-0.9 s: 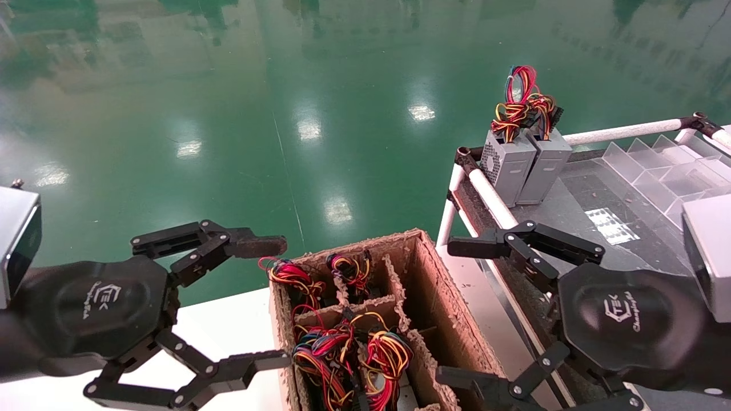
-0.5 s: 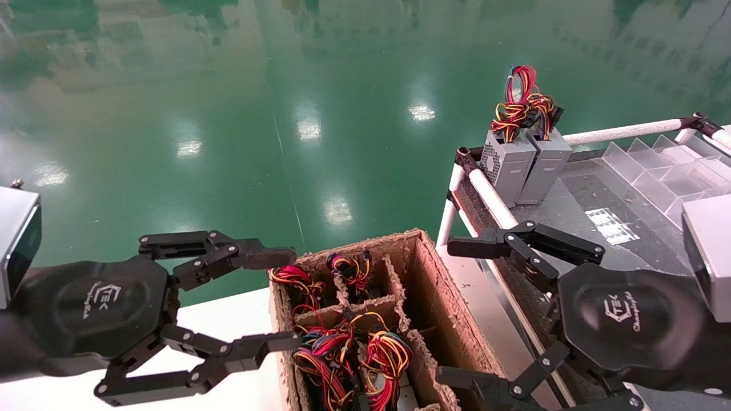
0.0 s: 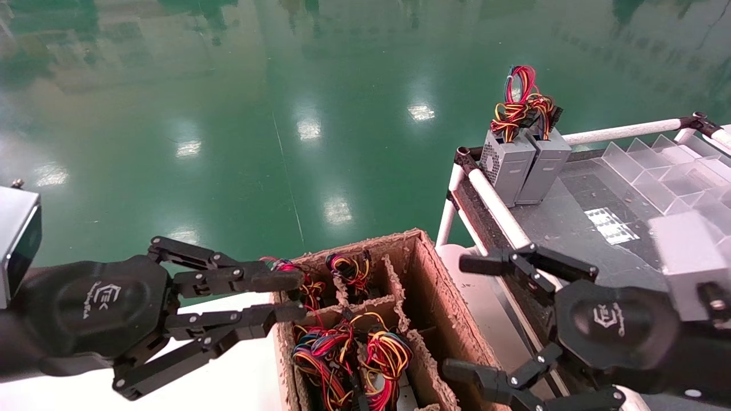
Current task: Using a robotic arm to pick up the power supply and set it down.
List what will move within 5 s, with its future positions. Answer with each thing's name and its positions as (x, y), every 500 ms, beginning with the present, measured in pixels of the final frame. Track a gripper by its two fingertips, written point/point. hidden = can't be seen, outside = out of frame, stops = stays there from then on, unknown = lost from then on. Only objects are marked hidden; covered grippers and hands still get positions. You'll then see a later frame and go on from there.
grey power supply with coloured cables: hidden hidden hidden hidden hidden hidden hidden (395, 397) (427, 366) (494, 274) (589, 213)
robot's left gripper: (301, 320)/(301, 274) (304, 302)/(304, 290) (304, 299)/(304, 293) (303, 307)/(303, 286) (297, 333)/(297, 265) (284, 359)/(286, 247) (277, 369)/(281, 242) stops
robot's right gripper: (449, 371)/(458, 284) outside/(446, 369) outside outside outside outside outside outside (442, 360)/(443, 344) (521, 228)/(524, 216) (637, 132)/(642, 123)

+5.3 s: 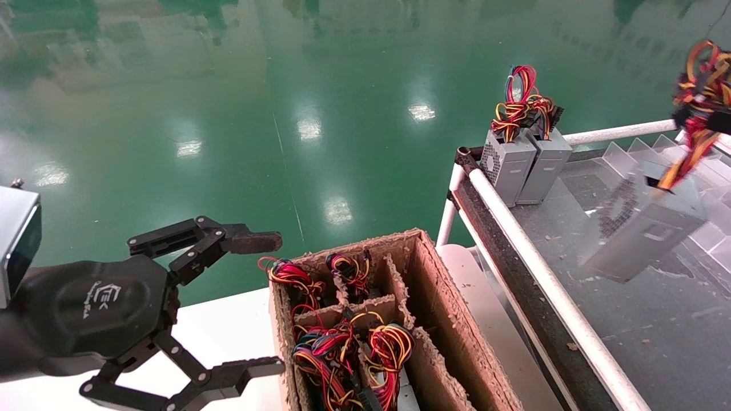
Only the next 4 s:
grey power supply with coloured cables: (653, 201) (636, 229) (592, 221) (563, 200) (543, 184) (526, 172) (523, 179) (521, 185) (519, 188)
robot's right gripper: (694, 128)/(701, 120) (680, 172)/(686, 165) (625, 165)/(631, 159) (578, 146)/(583, 141) (540, 125)/(546, 121) (528, 123)/(533, 119) (524, 126)/(530, 121) (526, 124)/(538, 114) (539, 84)/(566, 65)

